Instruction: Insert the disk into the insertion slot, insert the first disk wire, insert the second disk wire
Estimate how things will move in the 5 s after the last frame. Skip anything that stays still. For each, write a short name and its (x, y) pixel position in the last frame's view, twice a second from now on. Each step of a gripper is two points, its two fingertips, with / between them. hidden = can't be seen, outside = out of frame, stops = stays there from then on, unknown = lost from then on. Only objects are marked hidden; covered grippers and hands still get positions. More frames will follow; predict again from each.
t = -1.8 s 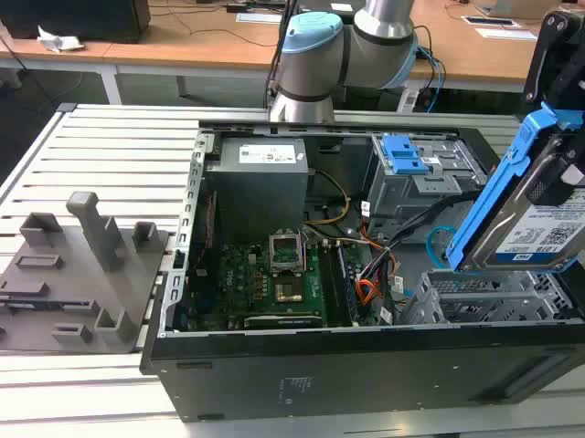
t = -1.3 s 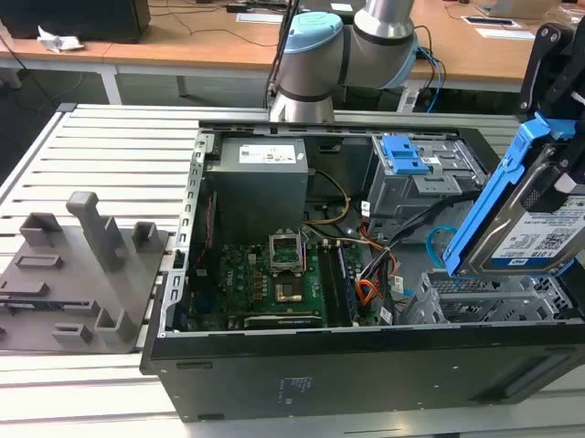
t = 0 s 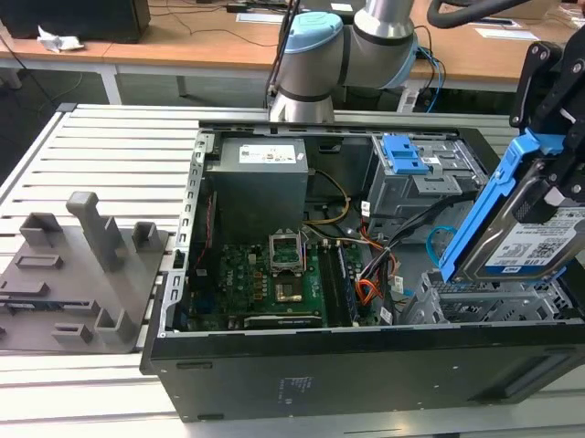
hard disk in blue caddy: (537, 213) (532, 220) (529, 221) (526, 216) (525, 211) (524, 206) (522, 205) (520, 210) (519, 215) (517, 221) (515, 229)
gripper: (510, 190)/(527, 214) (505, 197)/(521, 222) (502, 202)/(517, 226) (500, 197)/(515, 220) (495, 186)/(509, 208) (494, 181)/(508, 202) (494, 183)/(508, 205) (492, 187)/(505, 209) (490, 193)/(503, 215) (492, 202)/(506, 224) (492, 207)/(505, 230)

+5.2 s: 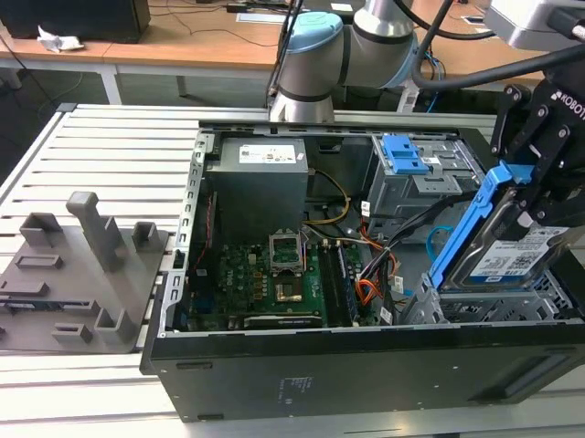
hard disk in blue caddy: (515, 232) (511, 237) (508, 242) (506, 246) (504, 249) (500, 254) (496, 260) (468, 315) stops
gripper: (491, 208)/(505, 231) (488, 215)/(500, 238) (484, 220)/(497, 243) (482, 223)/(495, 246) (480, 227)/(492, 249) (477, 231)/(489, 254) (476, 233)/(487, 256) (475, 233)/(487, 256) (474, 230)/(489, 259) (477, 237)/(485, 253) (481, 244)/(481, 245)

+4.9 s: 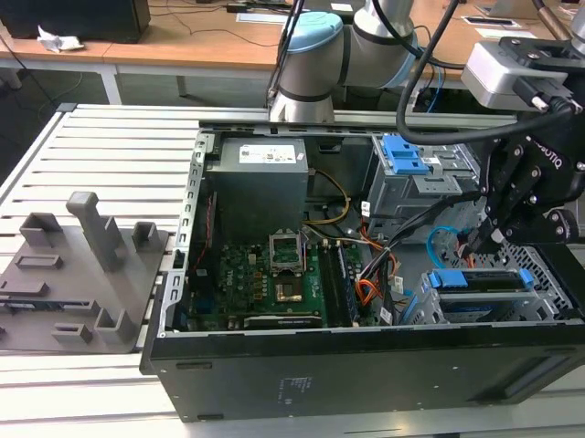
gripper: (481, 244)/(481, 245) (481, 245)/(481, 245) (486, 244)/(487, 244) (486, 245)/(487, 245) (485, 247)/(486, 247) (483, 251)/(483, 251) (481, 256)/(481, 256) (487, 259)/(488, 259) (493, 260)/(493, 261) stops

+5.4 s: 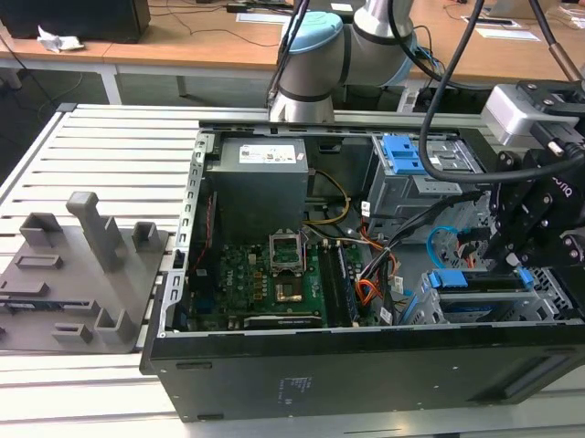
gripper: (491, 255)/(497, 267) (493, 250)/(505, 271) (503, 243)/(515, 265) (503, 243)/(515, 265) (499, 237)/(510, 257) (491, 223)/(502, 242) (485, 215)/(495, 233) (483, 216)/(493, 234) (477, 216)/(487, 233) (474, 220)/(483, 238) (473, 223)/(482, 240)

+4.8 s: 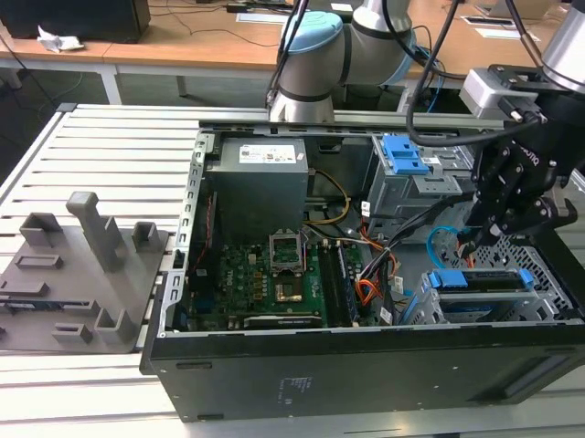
black power connector with colored wires: (473, 235) (474, 237) (474, 238) (475, 238) (479, 237) (482, 238) (485, 241) (487, 244) (489, 248) (492, 252) (494, 256)
gripper: (473, 223)/(482, 240) (474, 226)/(481, 238) (476, 229)/(479, 234) (477, 229)/(480, 234) (483, 229)/(486, 234) (483, 229)/(486, 234) (485, 233)/(488, 238) (487, 236)/(489, 241) (489, 240)/(492, 245) (491, 245)/(494, 250) (494, 249)/(497, 255)

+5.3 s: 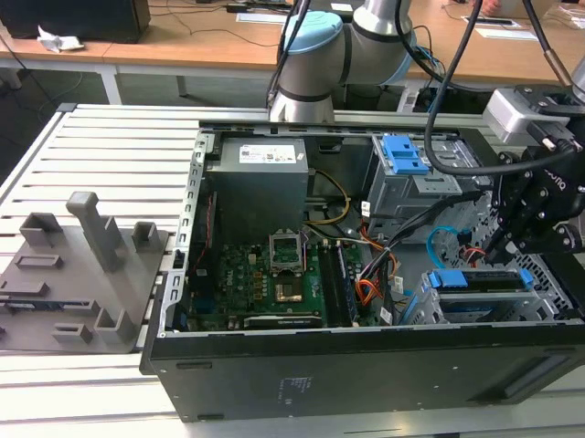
black power connector with colored wires: (495, 258) (497, 263) (498, 267) (500, 270) (500, 270) (500, 271) (501, 273) (502, 274) stops
gripper: (493, 250)/(496, 255) (494, 252)/(497, 258) (497, 258)/(500, 264) (498, 262)/(501, 267) (497, 261)/(499, 266) (497, 261)/(500, 267) (498, 263)/(501, 269) (498, 265)/(501, 270) (498, 266)/(501, 271) (496, 263)/(502, 274) (496, 259)/(505, 276)

